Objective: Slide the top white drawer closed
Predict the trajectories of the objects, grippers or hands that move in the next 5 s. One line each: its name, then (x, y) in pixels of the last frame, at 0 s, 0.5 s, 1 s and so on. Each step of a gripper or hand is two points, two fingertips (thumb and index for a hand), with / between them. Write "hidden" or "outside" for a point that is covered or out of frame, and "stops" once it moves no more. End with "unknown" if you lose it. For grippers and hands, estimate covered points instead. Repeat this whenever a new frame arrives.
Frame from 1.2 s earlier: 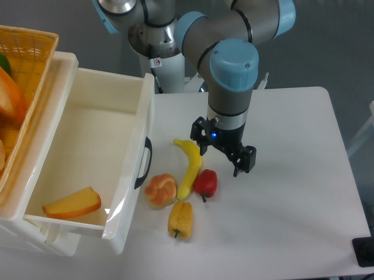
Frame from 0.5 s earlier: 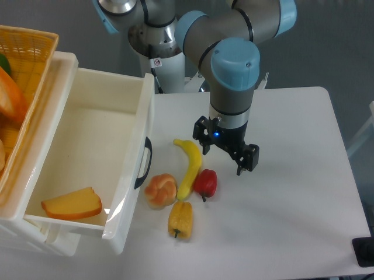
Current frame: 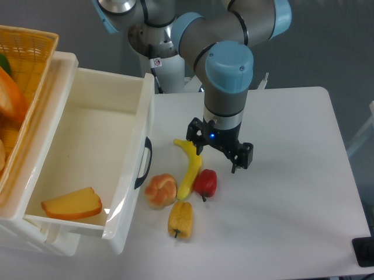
white top drawer with black handle: (89, 159) (89, 159) (89, 159) (89, 159) (89, 159) (88, 158) (86, 157) (77, 155) (67, 154) (58, 153) (45, 151)
slice of bread: (72, 204) (72, 204) (72, 204) (72, 204) (72, 204) (72, 204) (70, 203) (60, 202) (50, 201) (39, 200) (26, 197)
gripper: (233, 169)/(201, 152) (233, 166)/(201, 152) (221, 169)/(188, 159) (213, 175)/(180, 168) (205, 177)/(172, 171) (196, 178)/(163, 171) (195, 178)/(162, 171) (188, 180)/(155, 171) (180, 178)/(147, 169) (167, 179)/(135, 169) (155, 179)/(123, 167)

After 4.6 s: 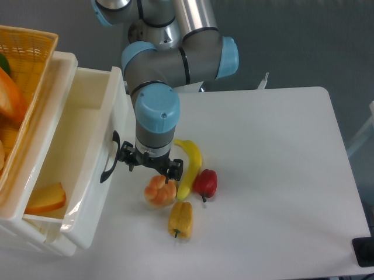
white top drawer with black handle: (57, 153) (44, 150) (34, 149) (28, 148) (26, 148) stops
slice of bread: (37, 199) (24, 197) (14, 196) (9, 195) hidden hidden hidden hidden hidden hidden hidden
human hand: outside outside outside outside outside outside outside outside outside (76, 226)/(80, 206) (70, 181)/(74, 158)
gripper: (166, 179)/(133, 168) (153, 179)/(121, 166) (144, 180)/(112, 166) (139, 179)/(108, 165) (133, 179)/(102, 164) (133, 179)/(102, 164) (133, 179)/(102, 164) (148, 184)/(116, 169) (198, 183)/(166, 167) (255, 157)/(223, 139) (295, 130)/(264, 111)

